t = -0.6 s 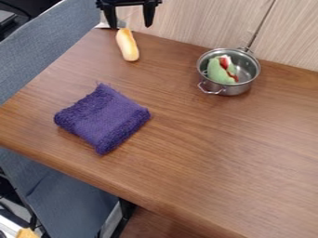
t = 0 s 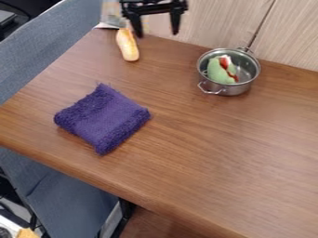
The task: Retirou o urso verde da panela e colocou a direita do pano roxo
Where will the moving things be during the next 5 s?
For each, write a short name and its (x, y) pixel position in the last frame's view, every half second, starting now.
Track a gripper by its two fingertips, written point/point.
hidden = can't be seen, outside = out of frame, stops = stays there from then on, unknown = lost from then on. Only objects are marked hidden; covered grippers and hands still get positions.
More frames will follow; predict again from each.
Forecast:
green plush bear: (222, 70) (222, 70) (222, 70) (222, 70) (223, 71) (218, 60) (207, 41) (196, 22) (181, 64) (165, 117) (163, 125)
black robot gripper: (140, 38)/(175, 35) (169, 44)/(205, 44) (199, 50)/(235, 53) (209, 62)/(242, 67) (212, 67)/(238, 71) (206, 55)/(231, 59) (193, 35)/(221, 39) (180, 15)/(210, 19) (165, 56)/(196, 62) (152, 112)/(180, 120) (151, 120)/(179, 130)

